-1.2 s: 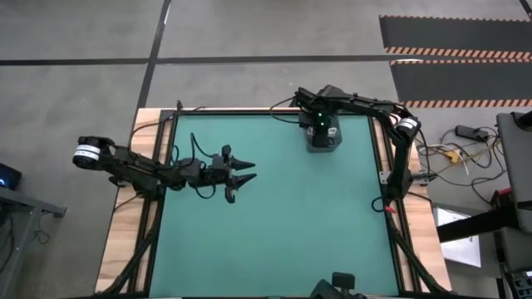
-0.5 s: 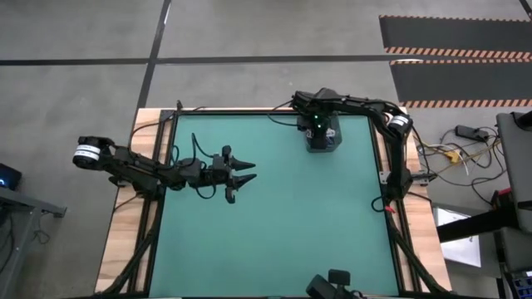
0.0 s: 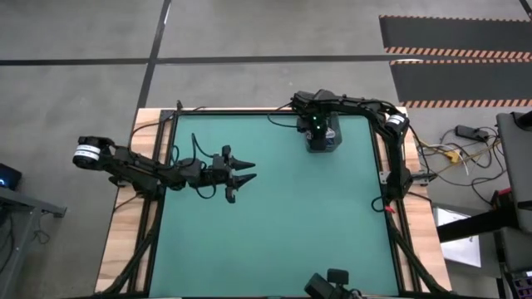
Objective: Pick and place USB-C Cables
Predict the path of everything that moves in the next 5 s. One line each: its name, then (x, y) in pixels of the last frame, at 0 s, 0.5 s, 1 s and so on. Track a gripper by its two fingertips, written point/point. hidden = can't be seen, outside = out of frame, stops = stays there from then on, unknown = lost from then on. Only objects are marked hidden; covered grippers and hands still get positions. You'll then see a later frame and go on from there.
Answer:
robot's left gripper: (255, 165)/(256, 173) (255, 164)/(256, 172) (255, 164)/(256, 172) (249, 163)/(250, 170) (234, 176)/(234, 176) (215, 177)/(215, 177) (208, 175)/(208, 175) (207, 171)/(207, 171) (209, 172)/(209, 172) (213, 174)/(213, 174) (215, 176)/(215, 176)
robot's right gripper: (317, 139)/(317, 138) (317, 140)/(317, 136) (317, 137)/(317, 132) (304, 141)/(305, 137) (293, 161)/(293, 159) (308, 164)/(308, 162) (321, 161)/(321, 159) (329, 163)/(329, 161) (340, 161)/(341, 159) (342, 161)/(342, 159) (339, 170)/(339, 168)

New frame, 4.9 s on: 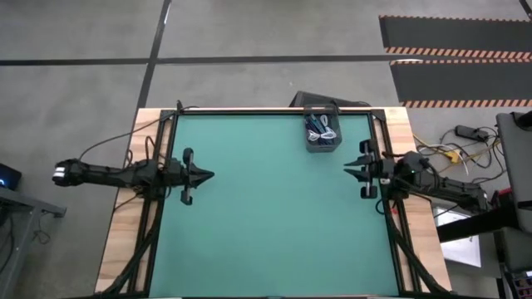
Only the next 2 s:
robot's left gripper: (215, 175)/(215, 175) (217, 177)/(217, 177) (219, 179)/(219, 179) (220, 180)/(220, 180) (222, 183)/(222, 183)

